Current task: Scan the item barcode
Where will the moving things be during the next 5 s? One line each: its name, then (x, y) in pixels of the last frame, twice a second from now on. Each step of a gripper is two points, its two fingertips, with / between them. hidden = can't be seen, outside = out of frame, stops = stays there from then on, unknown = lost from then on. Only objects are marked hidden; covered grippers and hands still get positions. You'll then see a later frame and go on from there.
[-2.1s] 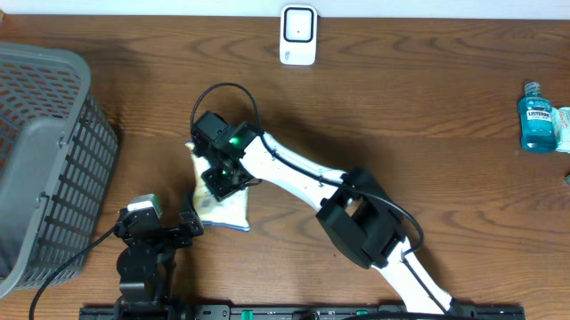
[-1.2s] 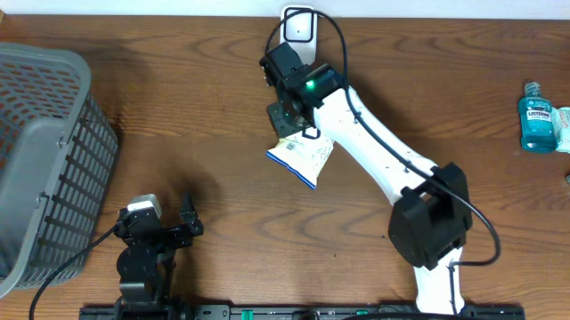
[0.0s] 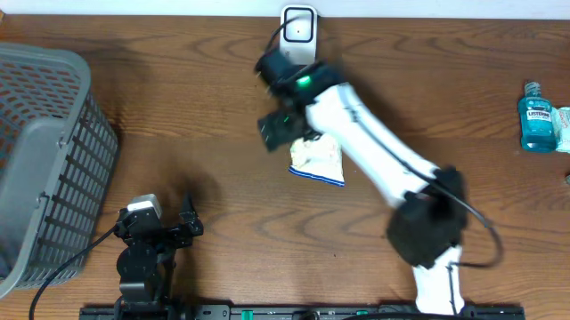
white and yellow snack bag with blue trim: (316, 139) (316, 139) (315, 141) (317, 143) (328, 90) (355, 74) (376, 76) hidden hidden hidden hidden
right gripper: (274, 147)/(316, 126) (312, 132)/(317, 93) (309, 140)/(314, 105) (317, 139)/(319, 125) (329, 89)/(332, 78) (356, 76)/(363, 68) (377, 78)/(387, 73) outside outside outside outside

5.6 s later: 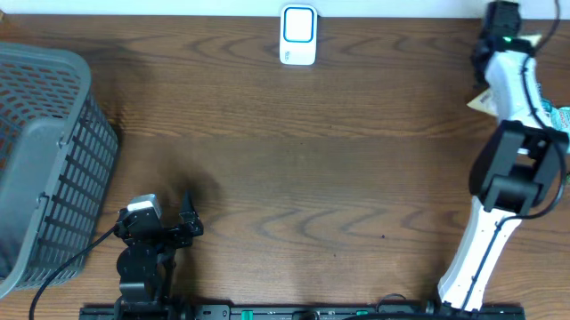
white and yellow snack bag with blue trim: (508, 78) (509, 89) (509, 96) stops
right gripper: (492, 71)/(501, 69) outside outside outside (543, 214)/(568, 233) (507, 195)/(549, 209) (454, 169)/(516, 178) (437, 172)/(491, 182) (430, 175)/(483, 185) stops

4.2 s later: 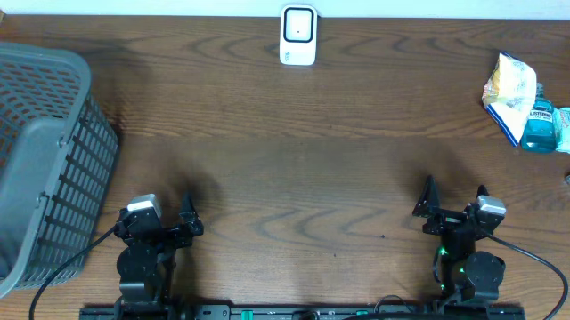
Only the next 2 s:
left gripper: (135, 200)/(188, 193) (134, 194)/(186, 186) (133, 187)/(185, 180) stops

